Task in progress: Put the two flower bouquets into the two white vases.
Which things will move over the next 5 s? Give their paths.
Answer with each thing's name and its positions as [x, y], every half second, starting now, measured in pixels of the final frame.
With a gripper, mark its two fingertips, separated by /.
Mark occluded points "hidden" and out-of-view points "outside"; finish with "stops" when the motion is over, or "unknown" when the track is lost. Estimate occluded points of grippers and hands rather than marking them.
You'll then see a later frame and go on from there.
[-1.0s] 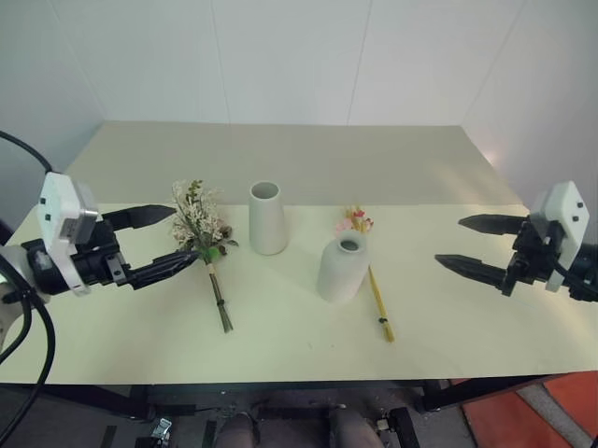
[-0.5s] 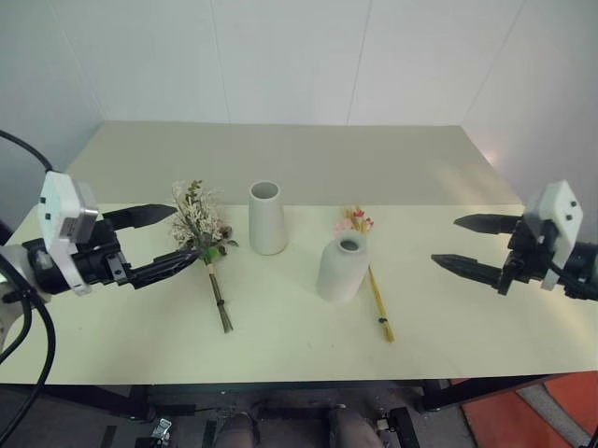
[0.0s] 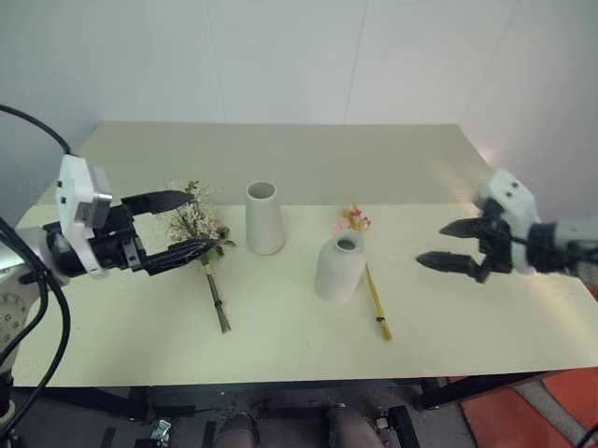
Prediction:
yellow wheat bouquet with pink flowers: [369, 265] [369, 265] [369, 265] [374, 264] [389, 227] [424, 93] [417, 73] [388, 82] [364, 149] [362, 174] [362, 174]
left gripper: [195, 197]/[217, 243] [196, 201]/[219, 245] [195, 200]/[218, 245] [195, 198]/[218, 244] [198, 197]/[221, 243] [208, 198]/[230, 244] [235, 201]/[247, 248] [241, 201]/[250, 248] [242, 201]/[250, 248] [210, 205]/[231, 244] [192, 266]/[207, 274]
right gripper: [439, 231]/[416, 259] [411, 251]/[387, 270] [388, 278]/[368, 292] [378, 270]/[369, 278] [390, 243]/[386, 246] [413, 134]/[410, 137] [401, 108]/[397, 112] [371, 133]/[367, 137] [360, 191]/[351, 193] [407, 204]/[381, 230] [428, 186]/[411, 220]

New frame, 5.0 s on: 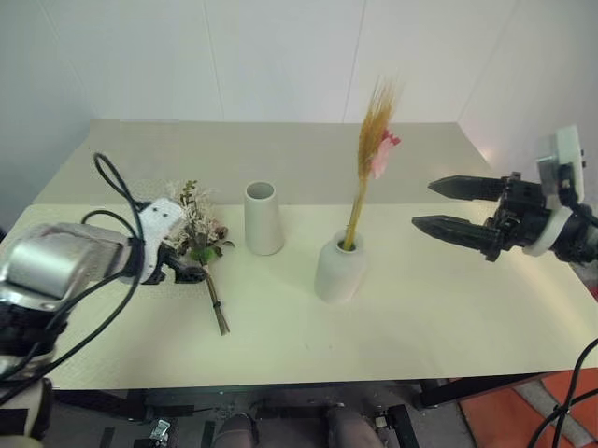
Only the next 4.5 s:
white flower bouquet with green leaves: [200, 245] [194, 248] [189, 172] [189, 87] [220, 69] [251, 51] [268, 56] [278, 90] [289, 112] [287, 112]
left gripper: [192, 266]/[207, 274] [197, 278]/[205, 280] [185, 217]/[191, 219] [190, 152]/[193, 154] [223, 130]/[227, 133] [257, 109]/[261, 112] [276, 105]/[279, 107] [281, 130]/[289, 133] [209, 178]/[239, 197] [172, 222]/[201, 255]
right gripper: [428, 186]/[411, 220] [430, 182]/[418, 219] [429, 172]/[414, 210] [432, 169]/[415, 204] [427, 177]/[410, 210] [421, 184]/[406, 216] [422, 186]/[406, 217] [428, 189]/[411, 221] [431, 200]/[415, 230] [432, 204]/[415, 235]

